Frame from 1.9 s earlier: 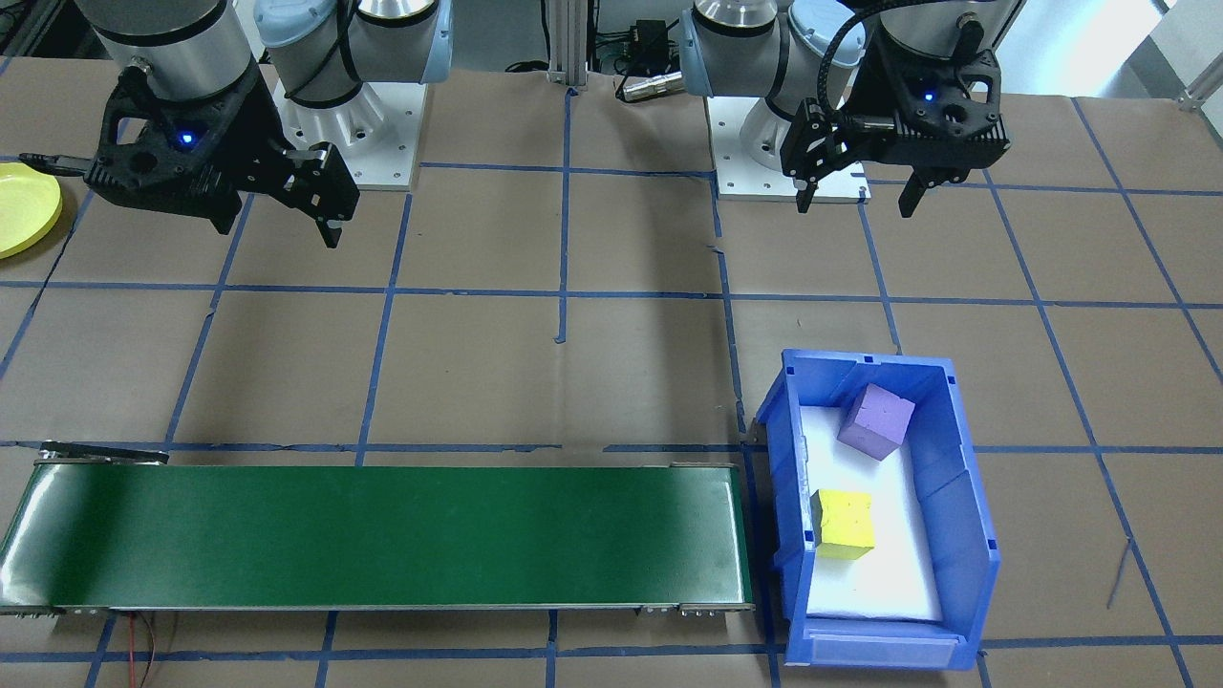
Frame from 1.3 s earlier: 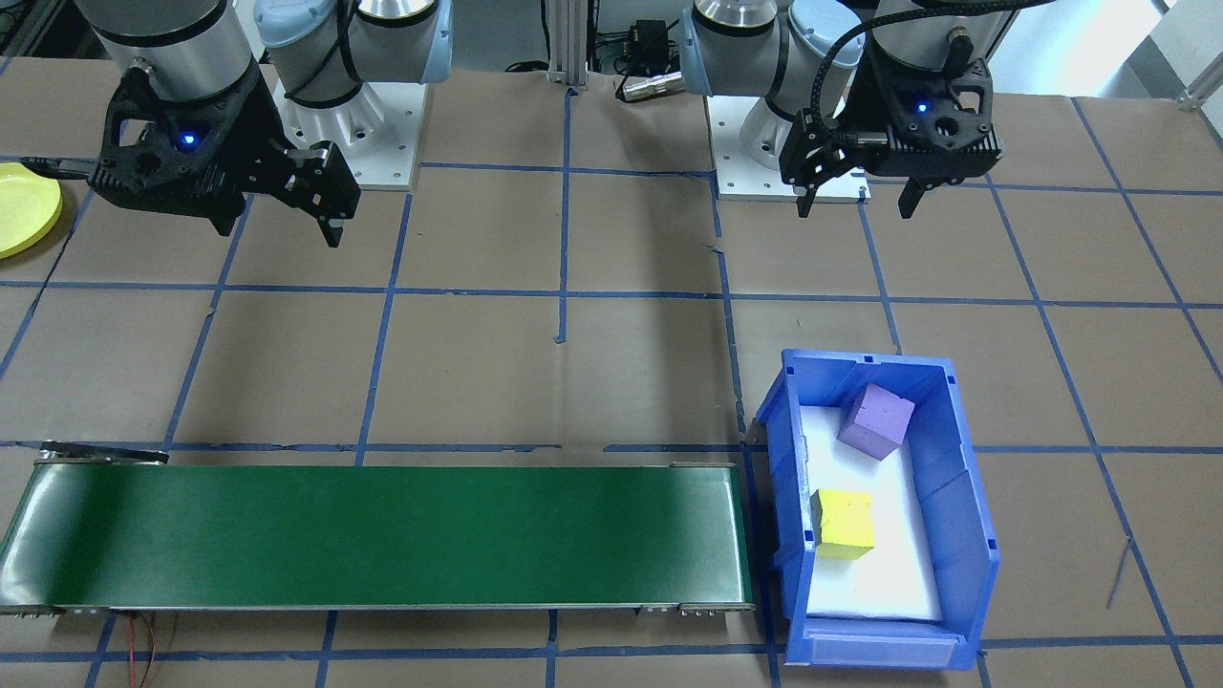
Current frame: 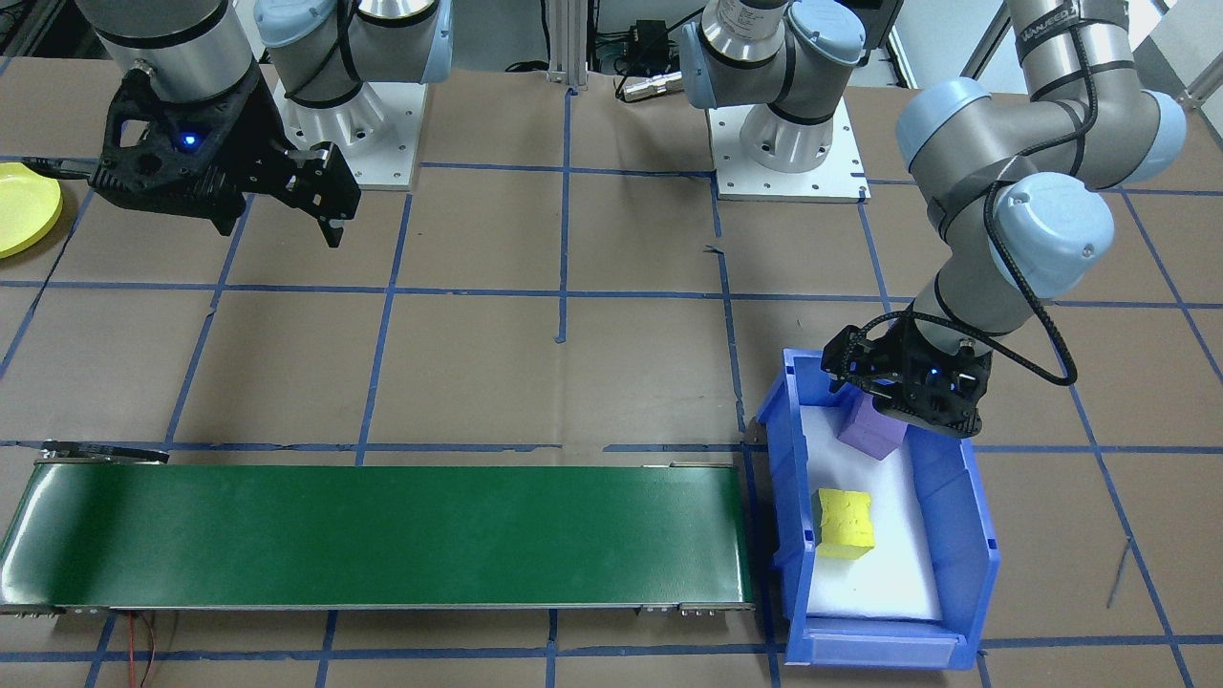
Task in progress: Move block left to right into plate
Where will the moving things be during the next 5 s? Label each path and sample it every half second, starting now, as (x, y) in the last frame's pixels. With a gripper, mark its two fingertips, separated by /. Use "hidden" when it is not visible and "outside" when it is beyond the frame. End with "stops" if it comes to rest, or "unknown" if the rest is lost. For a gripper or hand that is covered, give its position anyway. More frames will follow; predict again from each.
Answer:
purple block: (875, 420) (875, 420) (875, 420) (875, 420) hidden hidden hidden (859, 443) (789, 460) (725, 480) (704, 509)
right gripper: (837, 388)/(913, 420) (833, 404)/(903, 442) (831, 413)/(899, 454) (831, 419)/(897, 463) (830, 422)/(893, 466) (836, 426)/(900, 464) (847, 432)/(910, 460) (834, 443)/(898, 466) (764, 471)/(830, 499) (700, 499)/(767, 531) (676, 528)/(745, 557)

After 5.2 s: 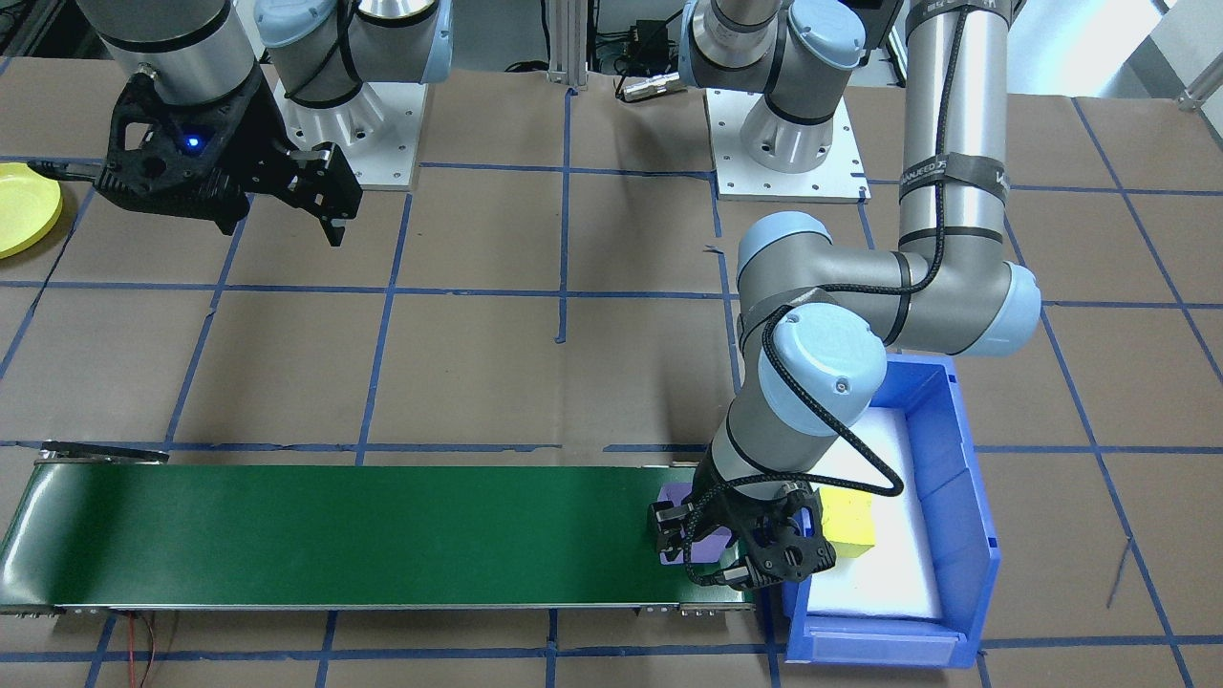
purple block: (694, 524) (660, 529) (627, 534) (594, 537) (562, 537) (531, 537) (499, 537) (468, 537) (436, 537) (404, 537) (372, 537)
yellow block: (843, 522) (843, 522) (843, 522) (843, 522) (843, 522) (842, 524) (841, 527) (849, 529) (865, 531) (815, 523) (762, 514)
right gripper: (665, 543)/(734, 570) (711, 532)/(786, 556) (757, 521)/(839, 542) (803, 516)/(886, 539) (835, 520)/(911, 553) (825, 522)/(898, 554) (815, 525)/(886, 555) (823, 525)/(891, 556) (845, 524)/(910, 556) (792, 516)/(857, 544) (734, 509)/(799, 531)

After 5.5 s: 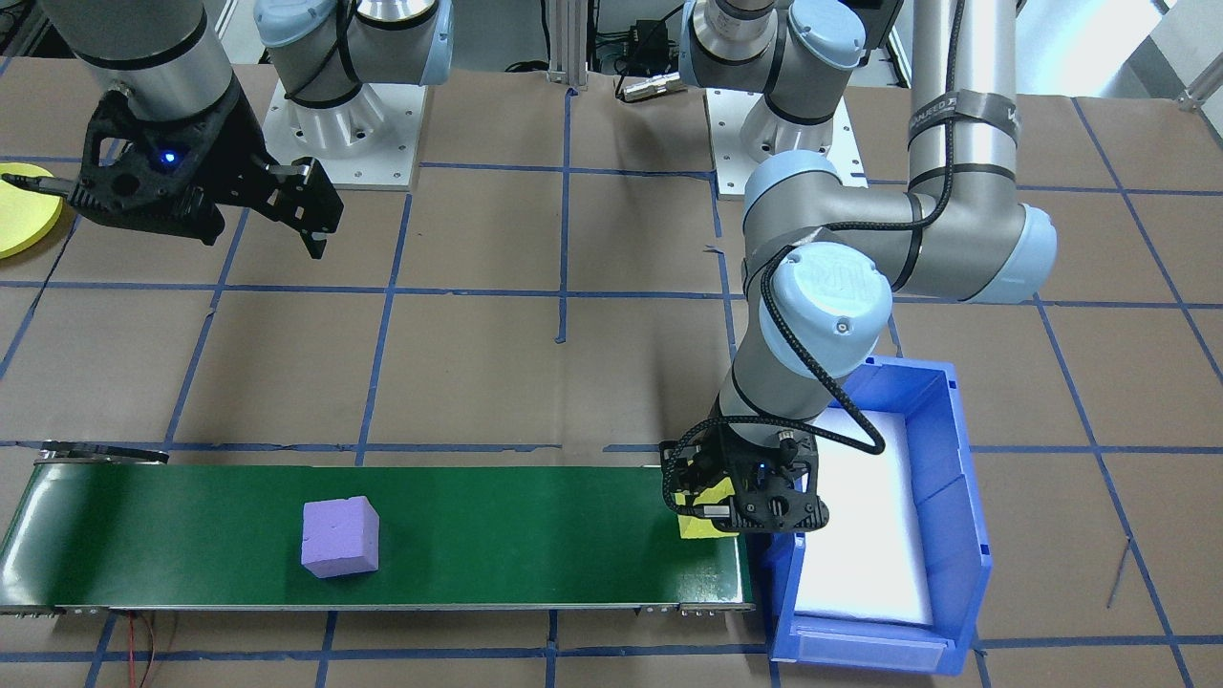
purple block: (340, 537) (307, 537) (274, 537) (243, 538) (211, 539) hidden hidden hidden hidden hidden hidden
yellow block: (707, 505) (683, 513) (659, 522) (630, 524) (601, 524) (572, 524) (543, 524) (513, 524) (482, 525) (452, 525) (421, 526)
left gripper: (317, 258)/(208, 243) (312, 354)/(211, 365) (307, 450)/(214, 488) (279, 488)/(181, 535) (248, 515)/(143, 568) outside outside outside outside outside outside
right gripper: (675, 501)/(740, 518) (672, 483)/(745, 499) (669, 465)/(750, 481) (733, 350)/(826, 359) (808, 217)/(914, 219) (806, 229)/(911, 231) (802, 246)/(905, 248) (803, 251)/(904, 252) (807, 245)/(908, 245) (811, 239)/(912, 238) (804, 226)/(906, 227)

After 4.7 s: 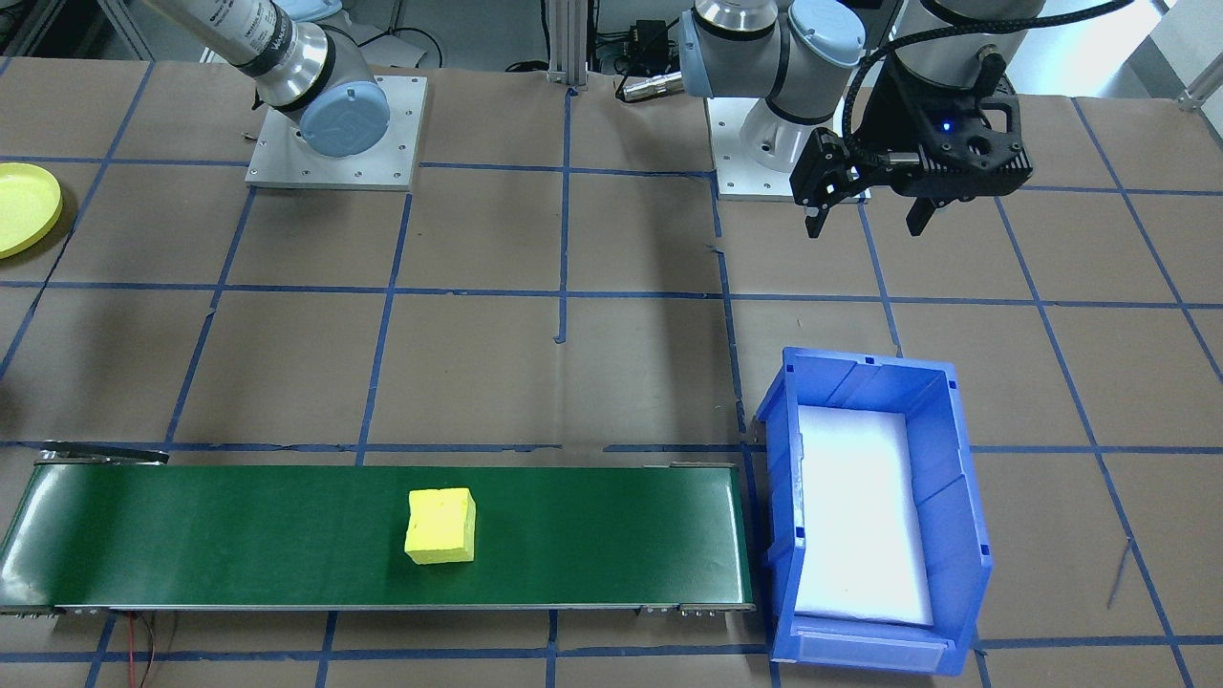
yellow block: (440, 526) (409, 526) (378, 526) (348, 526) (319, 526) (292, 526) (213, 526) (88, 526) hidden hidden hidden
left gripper: outside outside outside outside (332, 486)/(233, 510) (321, 505)/(231, 535) (250, 519)/(165, 545) (122, 520)/(34, 535) outside outside outside
right gripper: (812, 237)/(913, 235) (799, 218)/(900, 221) (794, 204)/(896, 210) (802, 199)/(905, 203) (809, 196)/(912, 199) stops

